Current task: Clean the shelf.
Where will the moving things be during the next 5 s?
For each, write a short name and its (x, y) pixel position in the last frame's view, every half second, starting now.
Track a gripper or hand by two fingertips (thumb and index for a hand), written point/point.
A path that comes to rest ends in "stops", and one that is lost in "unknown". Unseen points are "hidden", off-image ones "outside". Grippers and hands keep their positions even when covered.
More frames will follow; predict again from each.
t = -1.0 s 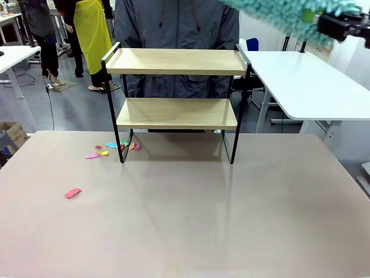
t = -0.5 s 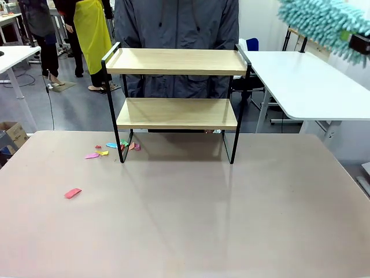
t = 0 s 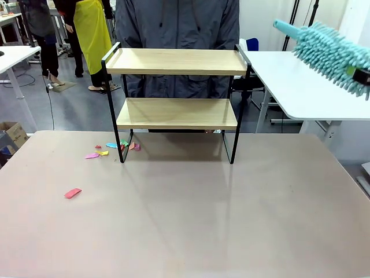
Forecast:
turquoise microfiber duster: (330, 57) (334, 78) (328, 90) (328, 91) (328, 91) (328, 91) (328, 91) (328, 91) (327, 91) (327, 91) (328, 87)
human hand: outside outside outside outside outside outside (269, 120)/(261, 131) (308, 61)/(290, 91) (307, 64)/(291, 81) (306, 64)/(291, 79) (307, 61)/(291, 76)
robot's right gripper: (352, 71)/(348, 71) (353, 89)/(349, 89) (344, 102)/(340, 102) (344, 103)/(340, 102) (344, 103)/(340, 102) (344, 103)/(340, 102) (344, 103)/(340, 102) (344, 103)/(340, 102) (344, 102)/(340, 102) (348, 103)/(337, 102) (356, 97)/(340, 94)

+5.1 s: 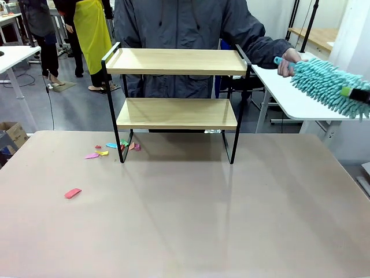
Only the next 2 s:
turquoise microfiber duster: (328, 86) (325, 89) (324, 92) (325, 94) (328, 93)
human hand: (307, 60)/(291, 76) (305, 62)/(289, 77) (305, 64)/(289, 79) (306, 68)/(290, 81) (309, 66)/(293, 81)
robot's right gripper: (366, 91)/(347, 85) outside outside outside outside

